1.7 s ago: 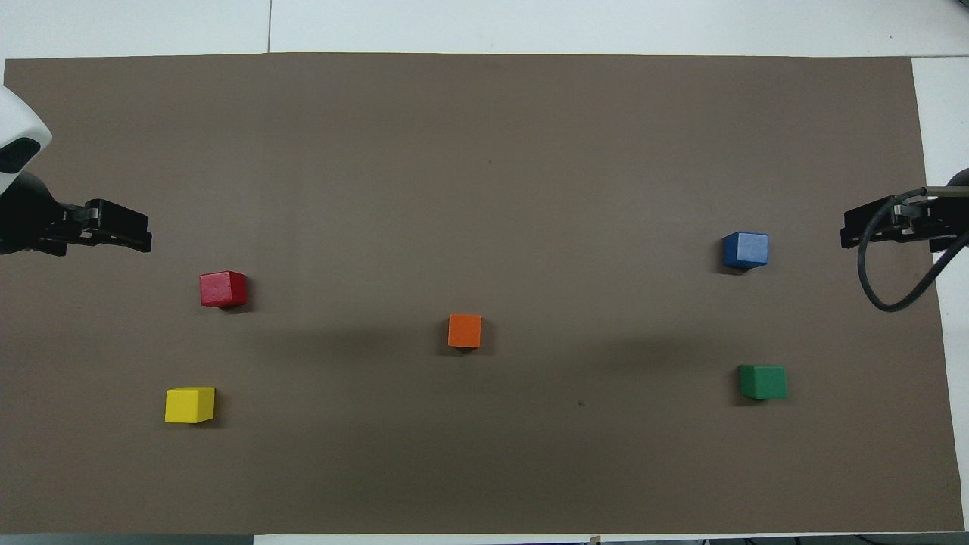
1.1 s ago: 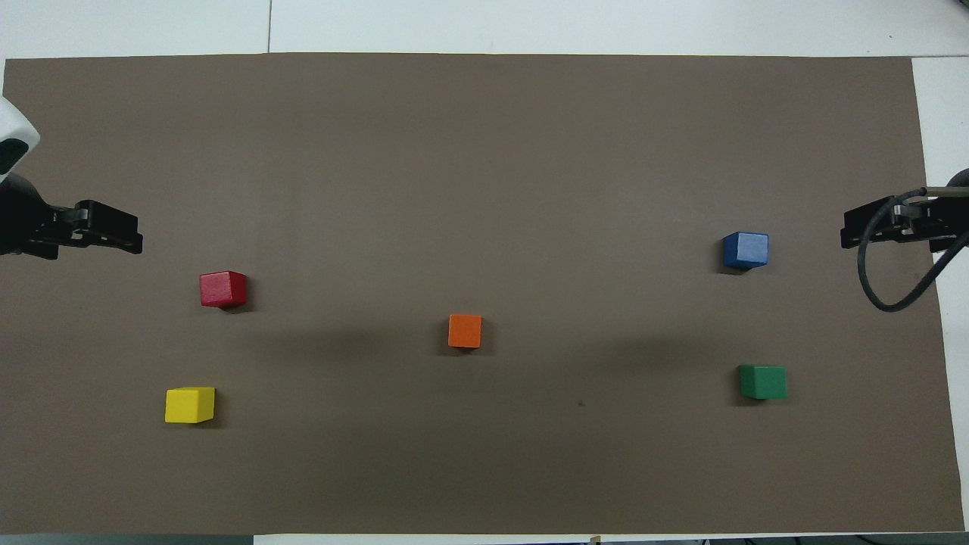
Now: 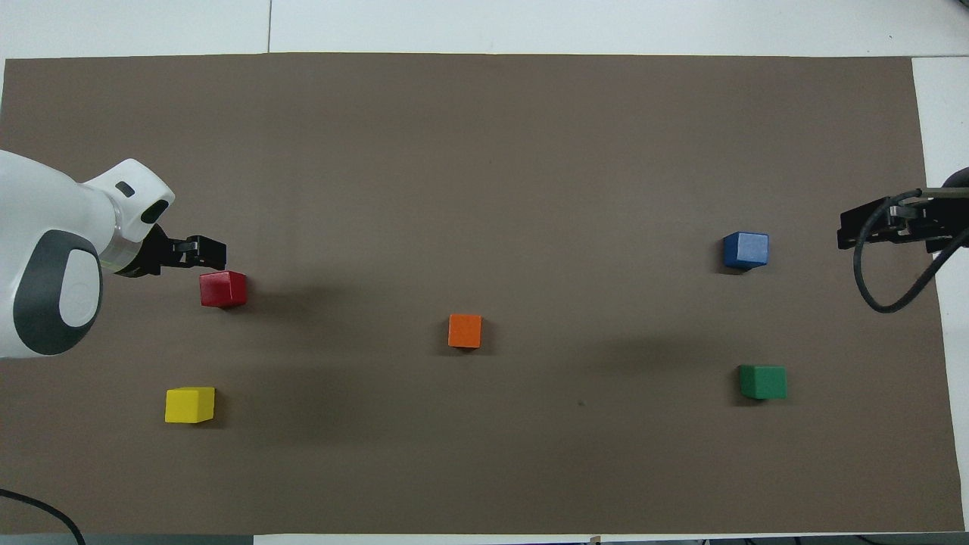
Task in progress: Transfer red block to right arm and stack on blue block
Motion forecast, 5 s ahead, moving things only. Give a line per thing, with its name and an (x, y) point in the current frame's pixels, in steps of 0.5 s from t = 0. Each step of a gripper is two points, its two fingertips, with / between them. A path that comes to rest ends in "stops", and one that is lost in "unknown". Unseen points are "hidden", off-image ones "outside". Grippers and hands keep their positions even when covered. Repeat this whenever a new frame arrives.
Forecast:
red block: (223, 289) (223, 289) (223, 289) (225, 289) (238, 282) (275, 266) (350, 270) (415, 276) (463, 283) (497, 289) (523, 299)
robot's left gripper: (215, 258)/(155, 264) (236, 276)/(180, 281) (243, 280)/(189, 285) (251, 284)/(208, 288) (246, 274)/(215, 284) (295, 243)/(274, 278) (365, 237)/(357, 281) (422, 251)/(423, 297) (472, 254)/(480, 300) (502, 260)/(512, 306) (528, 270)/(540, 316)
robot's right gripper: (929, 243)/(846, 239) (902, 229)/(822, 227) (842, 235)/(773, 234) (785, 249)/(764, 250) (704, 280)/(721, 275) (664, 293)/(705, 284) (610, 277)/(666, 264) (555, 289)/(609, 274) (532, 288)/(583, 271) (520, 282)/(569, 266) (506, 283)/(553, 267)

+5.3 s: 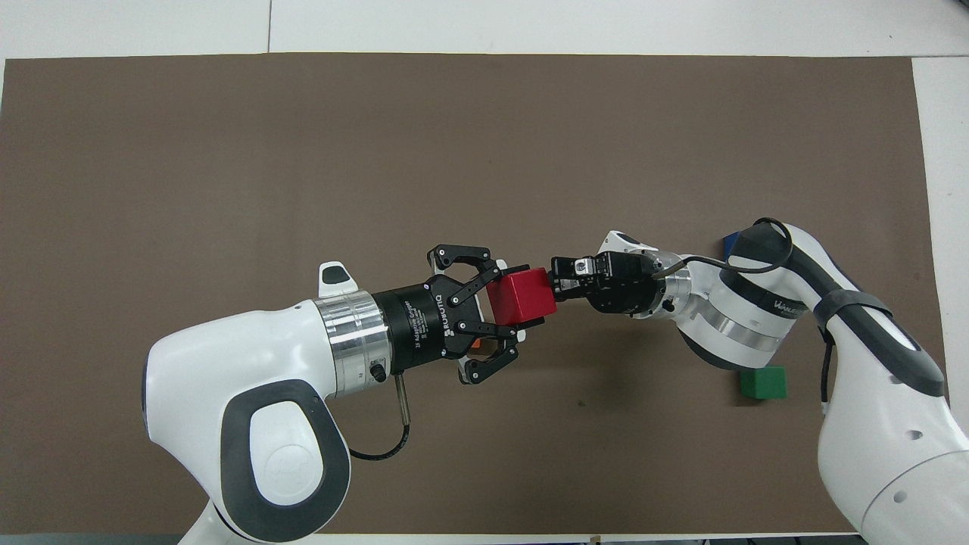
red block: (521, 297) (527, 278) (526, 275) (517, 265) (517, 243) (548, 238) (671, 264) (806, 297) (888, 304) (843, 255) (803, 240)
robot's left gripper: (525, 266)/(538, 311) (530, 247)/(544, 292) (531, 246)/(544, 290) (517, 230)/(541, 307) (440, 204)/(461, 279) (335, 222)/(338, 295) (287, 272)/(249, 323) (222, 298)/(158, 312) (201, 283)/(132, 294) (182, 260)/(109, 271) (187, 263)/(114, 271)
robot's right gripper: (506, 282)/(553, 266) (507, 273)/(535, 263) (508, 271)/(535, 262) (499, 260)/(521, 252) (499, 239)/(518, 227) (527, 237)/(535, 219) (661, 263)/(655, 248) (817, 295)/(788, 287) (915, 297)/(869, 293) (856, 243)/(815, 243) (818, 232)/(781, 232)

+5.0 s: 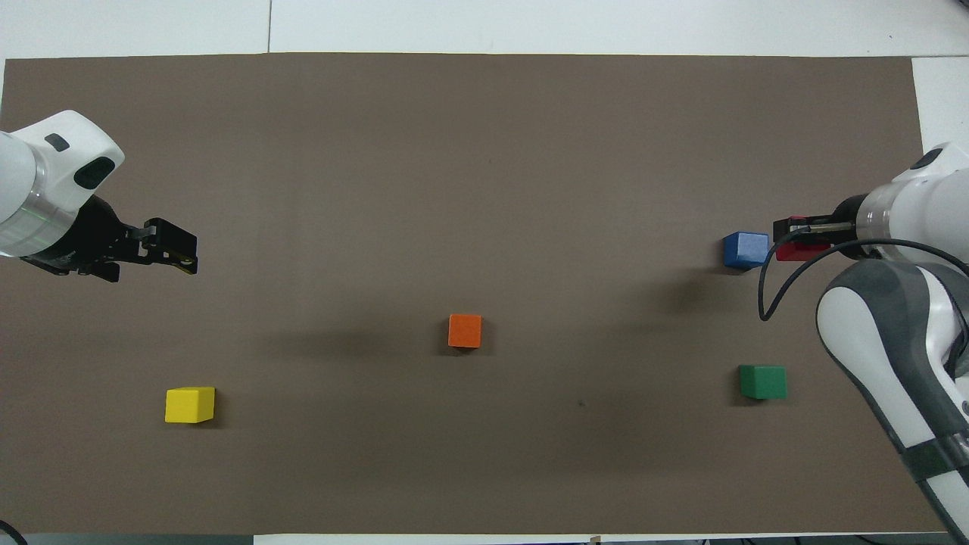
red block: (801, 239) (785, 241) (776, 243) (770, 244) (762, 245) stops
robot's left gripper: (187, 263)/(113, 271) (177, 264)/(102, 267) (172, 262)/(96, 266) (163, 255)/(86, 260) (160, 273)/(82, 277) (150, 271)/(69, 276) (149, 267)/(69, 272) (148, 266)/(67, 271) stops
robot's right gripper: (817, 232)/(780, 232) (798, 231)/(764, 231) (787, 235)/(754, 235) (783, 236)/(751, 235) (774, 235)/(741, 235) (775, 236)/(743, 235) (775, 237)/(743, 236) (775, 237)/(743, 236) (790, 239)/(735, 237) (803, 242)/(746, 241) (854, 257)/(786, 255)

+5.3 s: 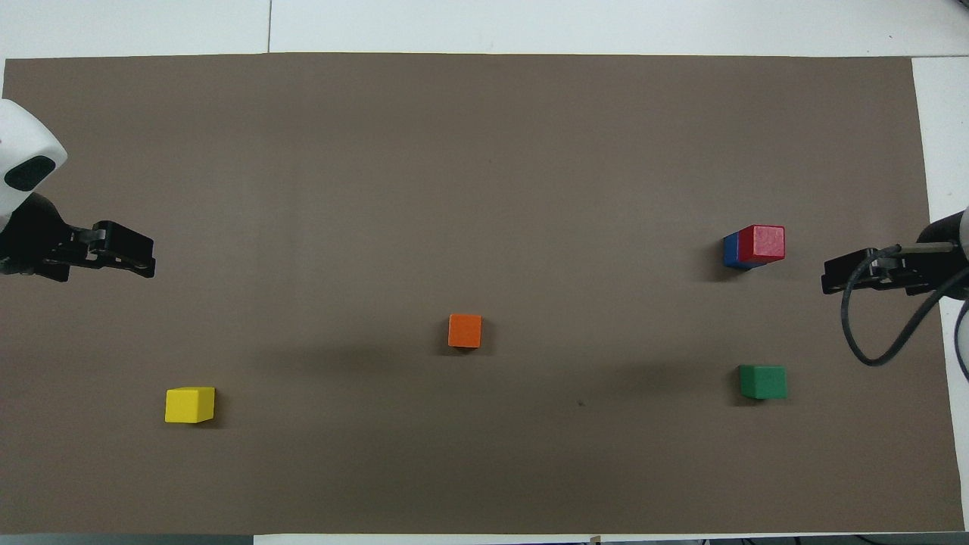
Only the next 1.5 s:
robot's right gripper: (908, 285)/(830, 284) (928, 261)/(847, 260) (931, 260)/(850, 258) (938, 261)/(857, 258)

